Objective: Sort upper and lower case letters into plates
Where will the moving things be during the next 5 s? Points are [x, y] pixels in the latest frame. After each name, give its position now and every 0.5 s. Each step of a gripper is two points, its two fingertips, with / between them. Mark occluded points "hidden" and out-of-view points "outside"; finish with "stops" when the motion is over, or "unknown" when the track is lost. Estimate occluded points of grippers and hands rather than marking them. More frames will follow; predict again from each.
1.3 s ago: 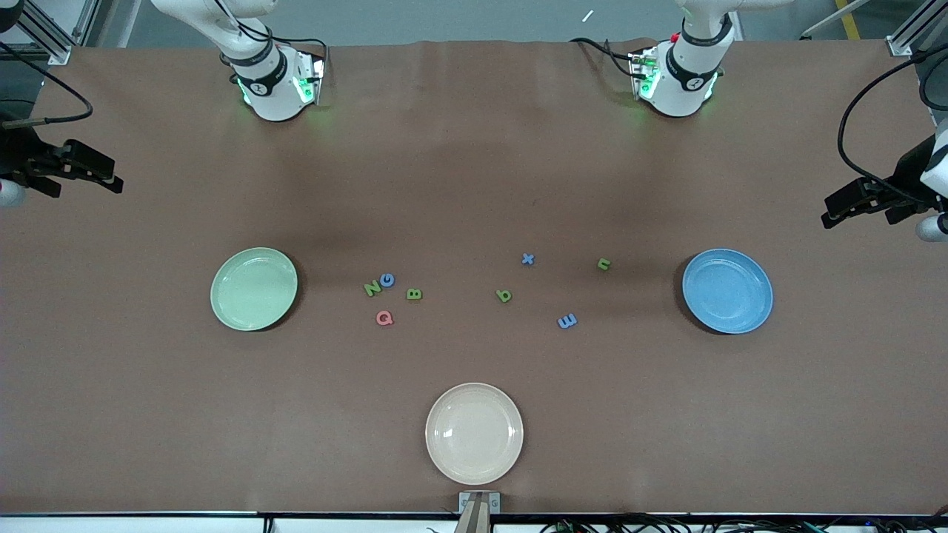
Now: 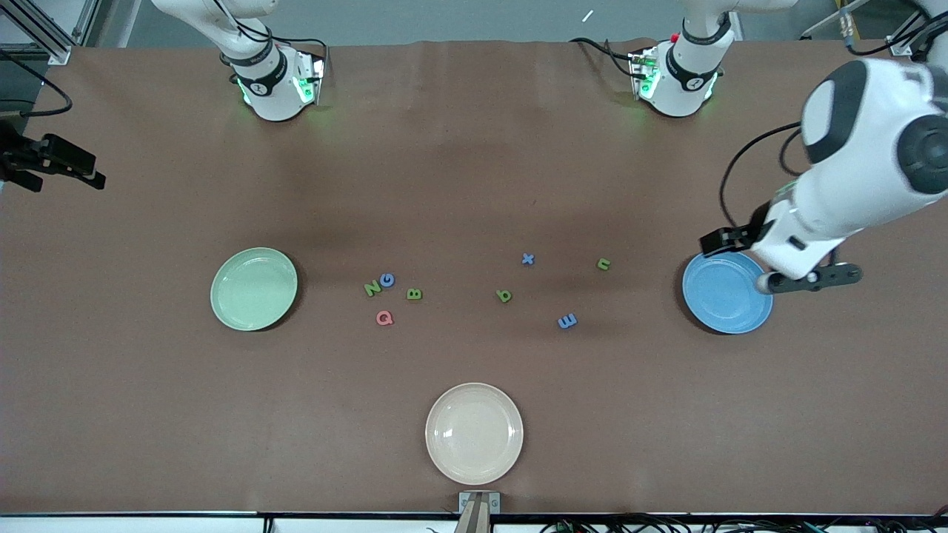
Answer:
robot's left gripper: [705, 254]/[756, 247] [606, 286]/[650, 274] [557, 315]/[595, 300] [549, 331]/[585, 315] [553, 329]/[581, 317] [557, 327]/[578, 318] [559, 326]/[573, 319] [576, 331]/[591, 324] [649, 298]/[666, 293] [719, 270]/[736, 269] [713, 270]/[729, 270]
robot's right gripper: [45, 187]/[102, 185] [62, 220]/[114, 220] [94, 249]/[141, 257] [204, 291]/[243, 306] [295, 299]/[328, 317] [342, 301]/[373, 320] [363, 306]/[391, 326] [374, 311]/[398, 330] [376, 313]/[395, 328] [377, 316]/[391, 325] [335, 314]/[349, 324]

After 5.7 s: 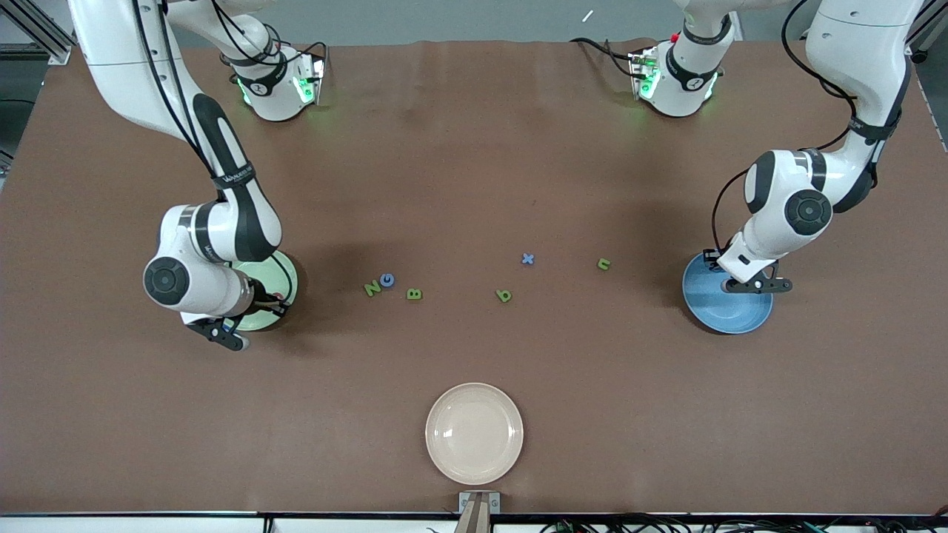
robot's left gripper: [712, 267]/[729, 267] [706, 267]/[735, 267] [679, 271]/[719, 268] [625, 277]/[654, 254] [593, 280]/[611, 250] [591, 276]/[606, 252] [593, 275]/[607, 253] [595, 274]/[604, 260] [597, 273]/[603, 264] [620, 281]/[626, 274] [681, 280]/[691, 274]
robot's right gripper: [270, 299]/[285, 306] [264, 286]/[279, 293] [261, 285]/[277, 292] [250, 282]/[282, 296] [249, 285]/[283, 304] [314, 283]/[338, 313] [343, 267]/[364, 300] [352, 281]/[371, 311] [351, 282]/[370, 313] [353, 287]/[371, 317] [358, 279]/[376, 306]

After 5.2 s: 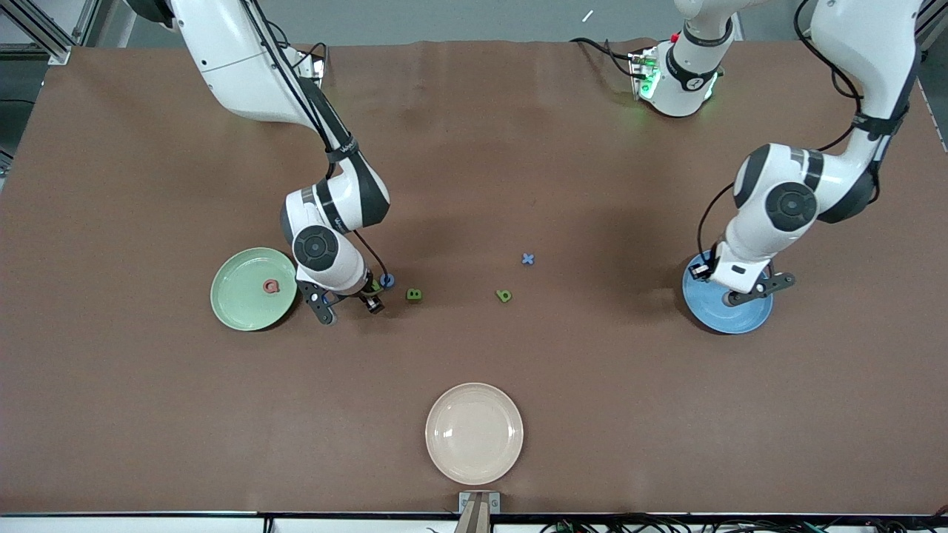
green letter N: [372, 287] [372, 287] [372, 287] [353, 286] [295, 283] [258, 277] [264, 271] [268, 266] [268, 266] hidden [268, 266]
robot's left gripper: [704, 278]/[715, 274] [746, 269]/[757, 268] [738, 275]/[749, 275] [735, 276]/[746, 275] [719, 283]/[757, 284] [666, 272]/[709, 274] [583, 253]/[624, 253] [536, 242]/[575, 244] [524, 247]/[559, 249] [515, 252]/[548, 254] [517, 254]/[538, 256]
robot's right gripper: [362, 280]/[377, 303] [365, 283]/[376, 298] [367, 285]/[374, 297] [358, 283]/[366, 294] [282, 281]/[293, 291] [254, 271]/[264, 279] [260, 263]/[271, 271] [253, 260]/[272, 274] [239, 254]/[270, 276] [305, 253]/[331, 281] [345, 263]/[366, 291]

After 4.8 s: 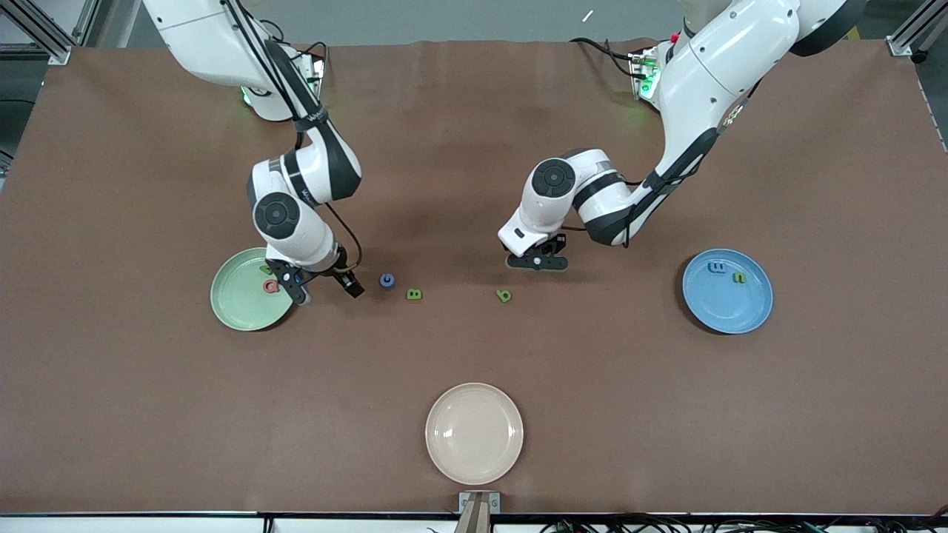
blue letter G: [387, 280] [387, 280] hidden hidden hidden hidden [291, 278] [245, 278] stops
robot's left gripper: [516, 254]/[539, 255] [519, 256]/[537, 257] [517, 262]/[530, 263] [523, 273]/[537, 273] [572, 291]/[586, 291] [649, 285]/[664, 286] [694, 279]/[708, 282] [704, 280]/[718, 284] [701, 288]/[714, 292] [699, 286]/[722, 294] [700, 275]/[740, 288]
robot's right gripper: [336, 260]/[358, 288] [363, 267]/[381, 297] [378, 272]/[395, 300] [381, 274]/[395, 296] [383, 278]/[391, 289] [359, 274]/[367, 285] [280, 276]/[291, 287] [238, 278]/[249, 287] [239, 278]/[250, 287] [234, 278]/[245, 287] [231, 274]/[248, 287]

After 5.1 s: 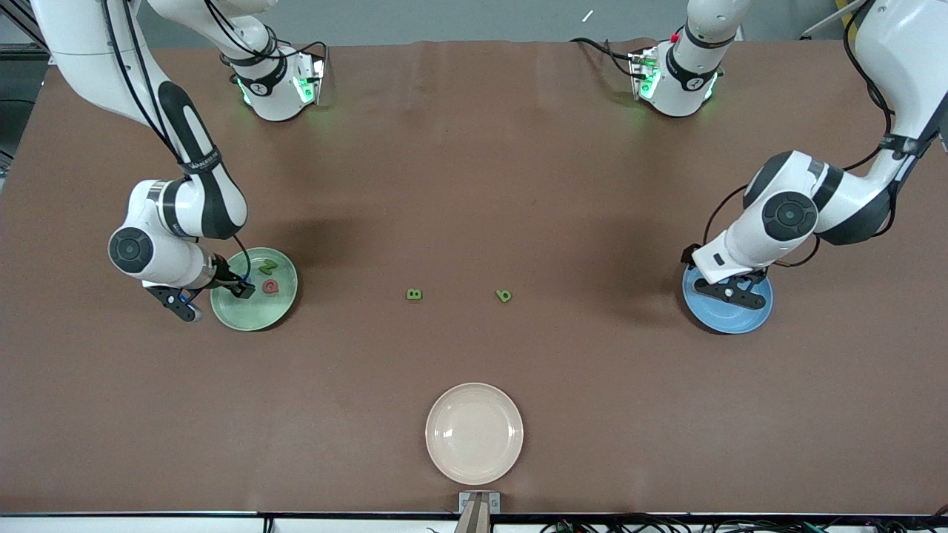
robot's left gripper: [693, 268]/[734, 280] [615, 258]/[659, 262] [534, 268]/[574, 262] [506, 302]/[541, 285] [493, 313]/[522, 290] [490, 305]/[513, 287] [496, 301]/[507, 293] [498, 300]/[506, 293] [521, 295]/[531, 289] [578, 296]/[590, 292] [654, 288]/[667, 287]
robot's right gripper: [228, 271]/[250, 288] [248, 270]/[275, 295] [318, 263]/[340, 294] [365, 255]/[377, 290] [388, 271]/[395, 307] [399, 275]/[405, 310] [406, 284]/[411, 315] [413, 284]/[417, 308] [417, 287]/[420, 303] [407, 287]/[410, 297] [346, 285]/[351, 295]

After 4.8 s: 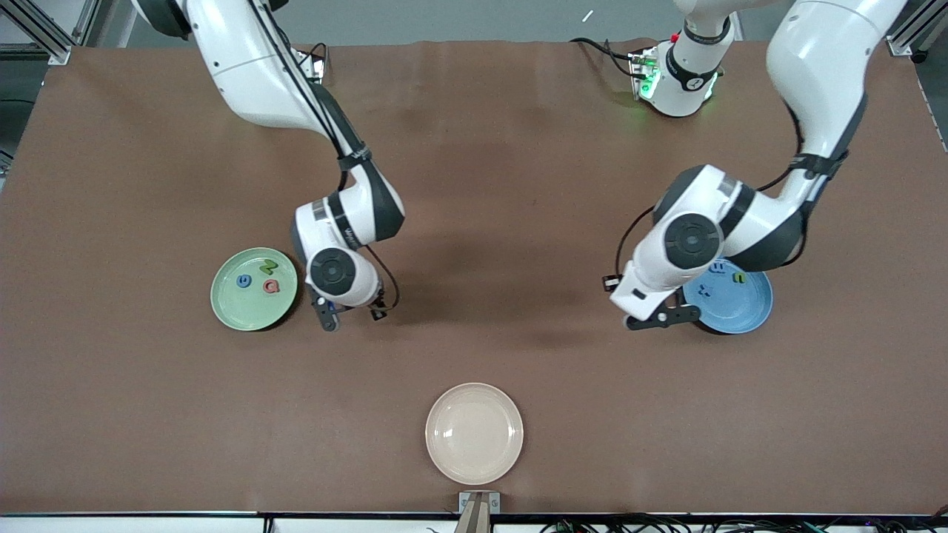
robot's left gripper: [621, 289]/[634, 286] [681, 289]/[693, 289] [708, 299]/[721, 299] [719, 306]/[731, 307] [725, 306]/[737, 308] [725, 306]/[742, 308] [717, 304]/[757, 310] [719, 306]/[759, 311] [713, 301]/[752, 308] [688, 297]/[728, 302] [671, 297]/[711, 301]
robot's right gripper: [377, 287]/[381, 297] [308, 279]/[315, 289] [265, 286]/[273, 294] [240, 289]/[248, 297] [241, 290]/[249, 297] [243, 294]/[251, 301] [241, 290]/[255, 304] [221, 276]/[255, 295] [161, 271]/[207, 277] [77, 254]/[128, 251] [60, 251]/[117, 247]

